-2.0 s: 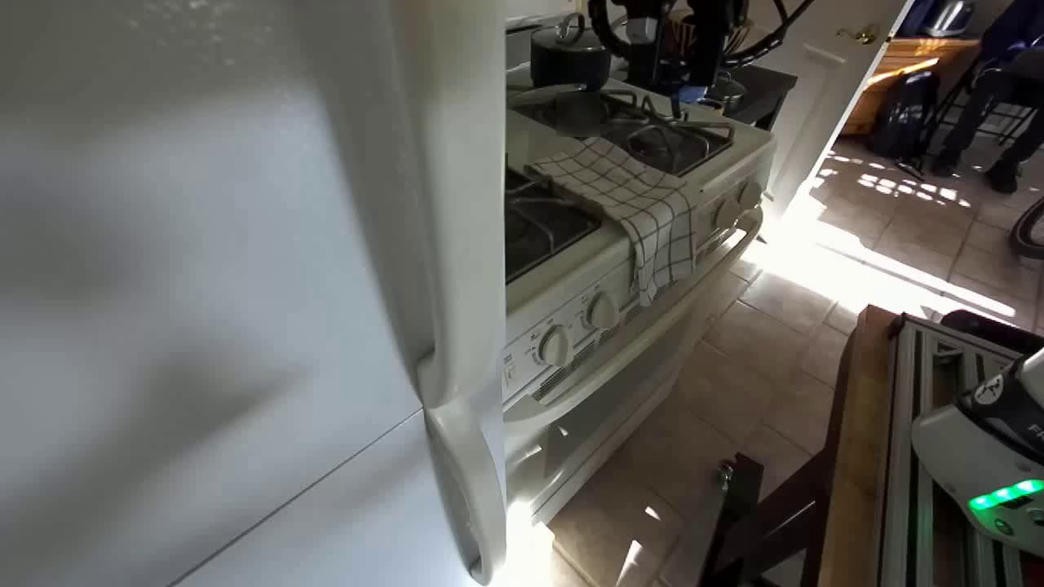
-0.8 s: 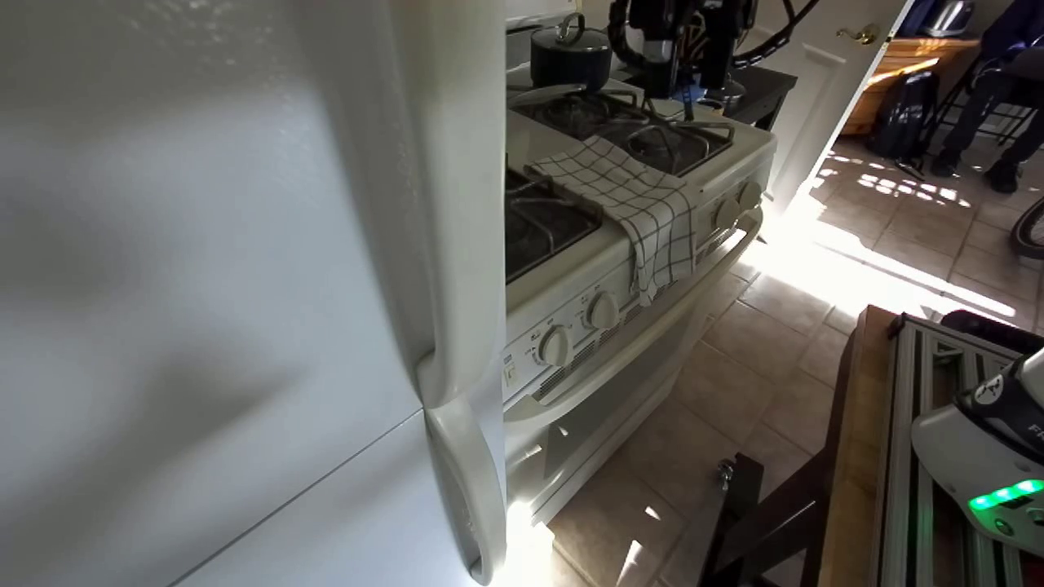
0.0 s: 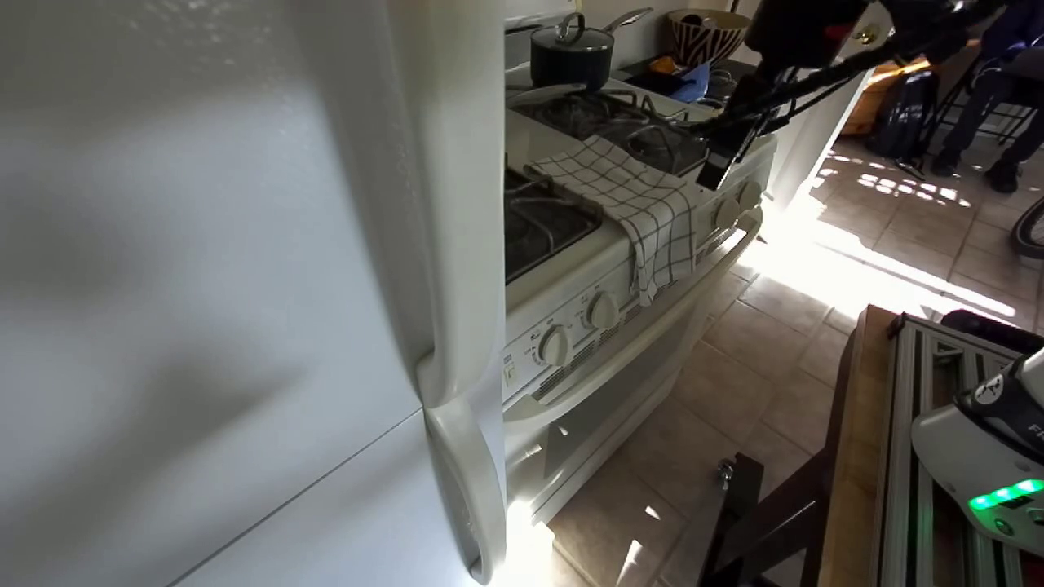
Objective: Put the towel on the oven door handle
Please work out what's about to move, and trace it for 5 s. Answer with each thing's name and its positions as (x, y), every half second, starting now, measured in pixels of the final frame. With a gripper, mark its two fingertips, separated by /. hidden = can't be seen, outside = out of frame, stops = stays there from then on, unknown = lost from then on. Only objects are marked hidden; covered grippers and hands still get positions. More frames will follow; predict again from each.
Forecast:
white checkered towel: (633, 202) (633, 202) (633, 202) (633, 202) (633, 202) (633, 202) (634, 203) (636, 204) (643, 202) (665, 203) (711, 214)
gripper: (729, 158)/(706, 184) (728, 188)/(706, 218) (690, 177)/(661, 201) (666, 194)/(630, 214) (671, 205)/(633, 227) (667, 219)/(628, 239) (648, 236)/(632, 245) (641, 240)/(639, 242) (667, 236)/(664, 237) (704, 218)/(701, 220) (760, 203)/(757, 206)

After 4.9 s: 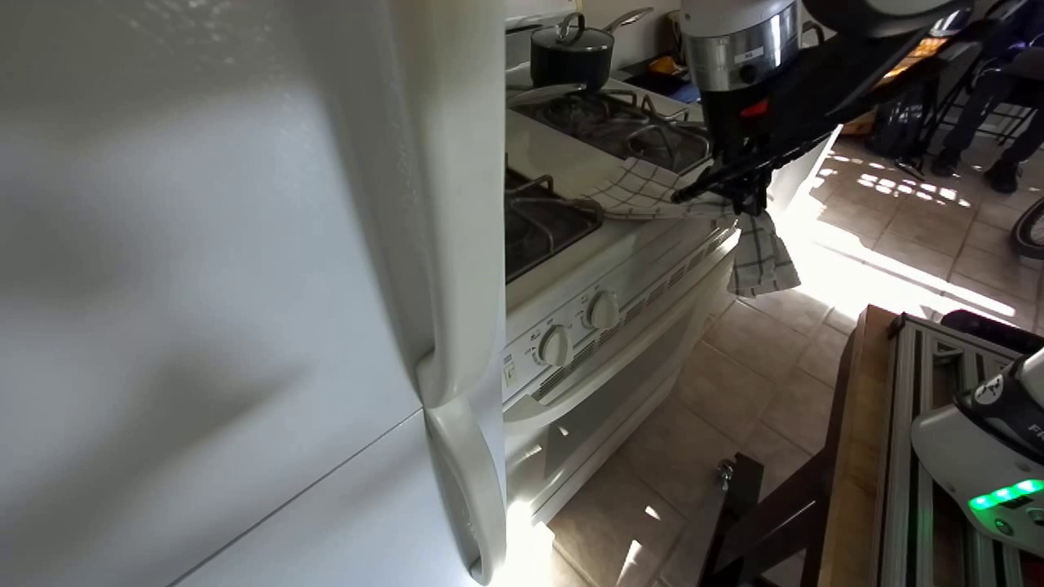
white checkered towel: (706, 214) (740, 215) (772, 209) (800, 200) (817, 193) (803, 198) (782, 210) (750, 253) (723, 265) (700, 256) (678, 247)
gripper: (753, 206)/(750, 208) (772, 186)/(769, 189) (796, 173)/(794, 176) (840, 144)/(837, 147) (862, 118)/(860, 122) (842, 121)/(840, 124) (819, 138)/(817, 141) (796, 155)/(794, 158) (774, 170)/(771, 173) (767, 155)/(765, 158) (733, 105)/(730, 107)

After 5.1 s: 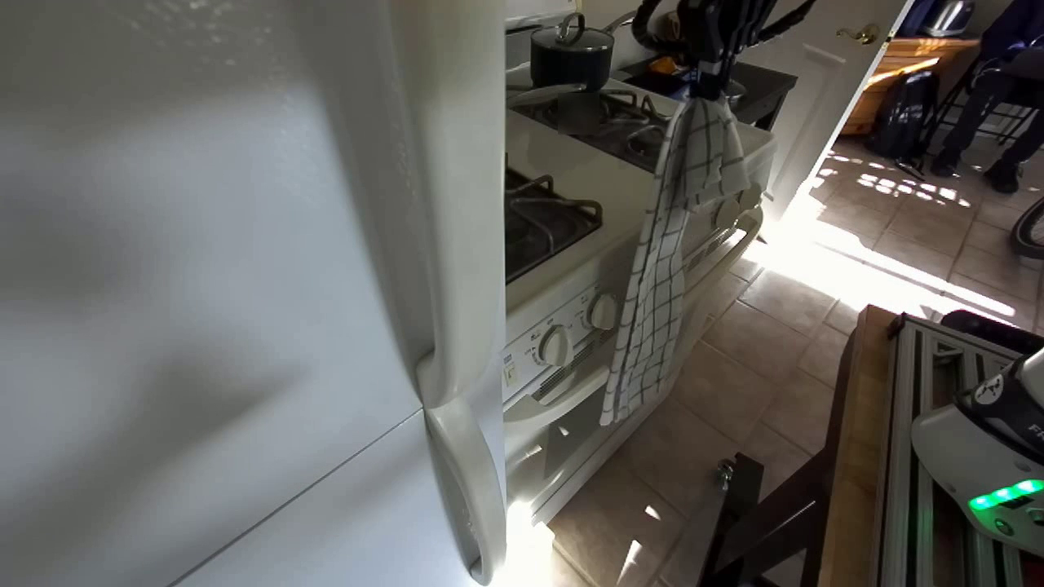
white checkered towel: (672, 245) (647, 218) (632, 192) (638, 164) (656, 145) (674, 152) (688, 168) (725, 202) (738, 236) (735, 267) (732, 298)
gripper: (712, 93)/(709, 95) (669, 41)/(666, 41) outside outside outside outside (743, 11)/(740, 12) (780, 80)/(778, 81) (834, 136)/(832, 138) (848, 196)/(847, 198) (823, 244)/(822, 247)

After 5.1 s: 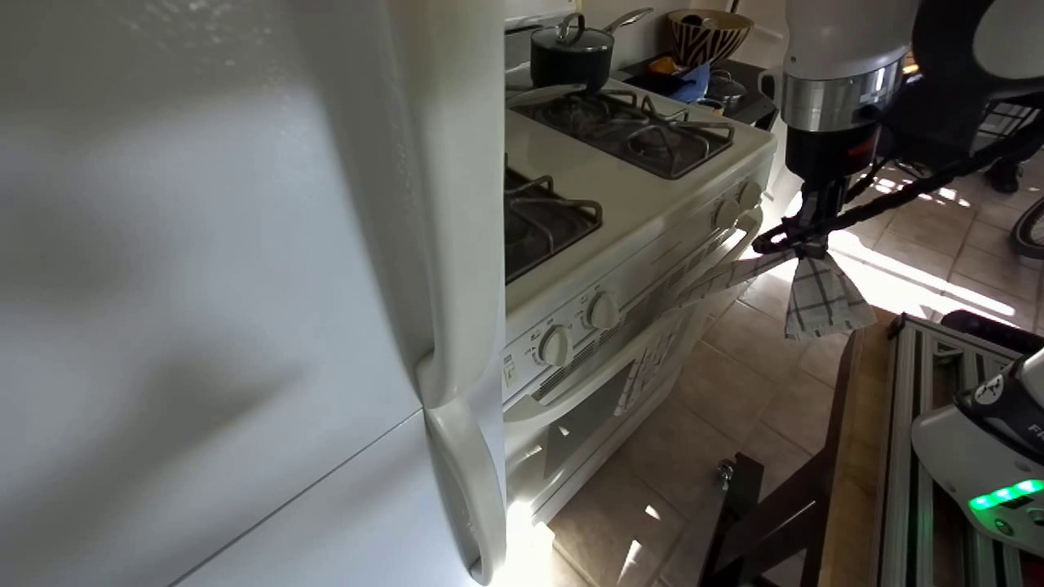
white checkered towel: (731, 307) (719, 316) (715, 323) (715, 328) (716, 333) (697, 332) (678, 331) stops
gripper: (815, 250)/(813, 252) (783, 263)/(782, 266) (806, 271)/(805, 273) (855, 269)/(854, 272) (857, 267)/(853, 281) (857, 250)/(843, 294) (814, 247)/(802, 290) (789, 225)/(788, 255) (763, 169)/(773, 200) (750, 131)/(756, 169) (768, 103)/(752, 149)

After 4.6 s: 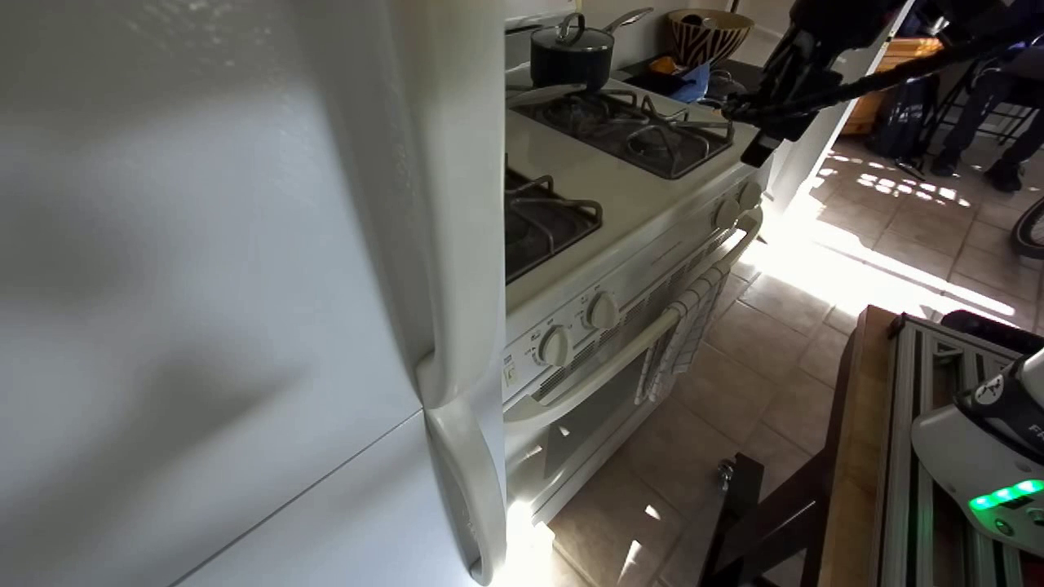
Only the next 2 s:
gripper: (748, 122)/(749, 162) (776, 105)/(757, 151) stops

